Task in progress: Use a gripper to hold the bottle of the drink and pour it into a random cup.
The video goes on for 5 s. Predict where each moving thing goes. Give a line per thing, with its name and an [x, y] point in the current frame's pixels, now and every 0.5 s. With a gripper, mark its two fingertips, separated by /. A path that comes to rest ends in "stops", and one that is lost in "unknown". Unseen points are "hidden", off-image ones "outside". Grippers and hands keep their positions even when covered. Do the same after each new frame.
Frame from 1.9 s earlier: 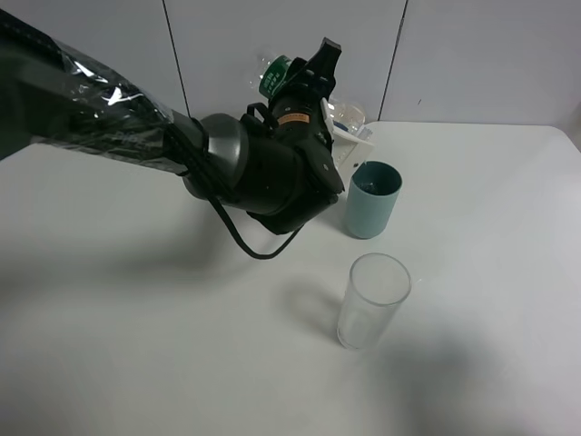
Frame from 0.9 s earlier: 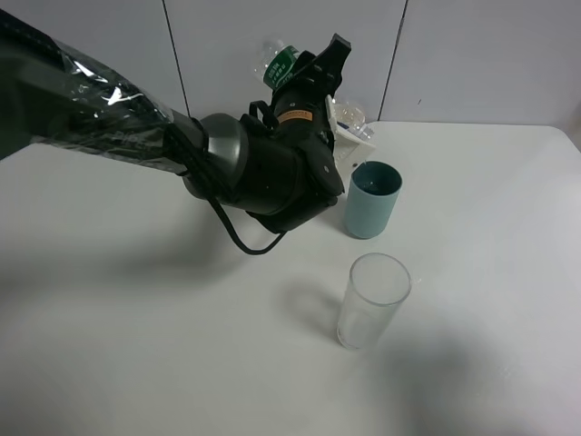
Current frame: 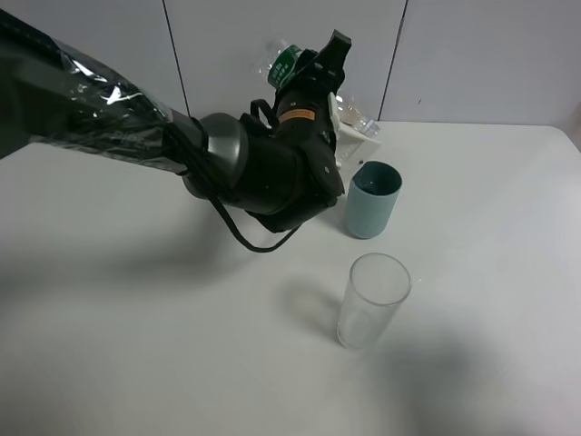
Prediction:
clear plastic bottle with green label: [311, 86] [324, 57] [266, 33] [262, 50] [250, 68] [225, 88] [203, 103] [193, 91] [191, 120] [211, 154] [214, 165]
black gripper: [343, 35]/[305, 91] [294, 2]/[295, 72] [310, 67]/[291, 23] [296, 69]/[276, 38] [277, 78]/[258, 55] [254, 97]/[235, 73] [233, 111]/[214, 87] [225, 105]/[203, 82] [222, 141]/[204, 115] [240, 169]/[216, 149] [241, 182]/[216, 163]

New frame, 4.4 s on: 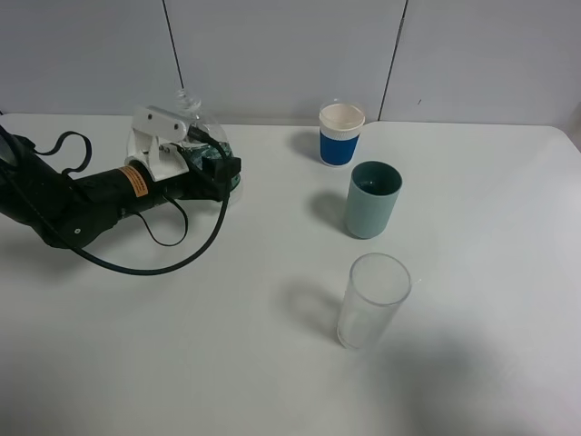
clear plastic bottle with green label: [211, 153] [214, 164] [217, 173] stops
black gripper: [240, 167]/[216, 147] [241, 180]/[216, 161] [242, 192]/[215, 173] [247, 196]/[208, 170] [248, 193]/[201, 163] [217, 175]/[162, 147] [166, 151]/[100, 125] [126, 132]/[50, 107] outside outside outside

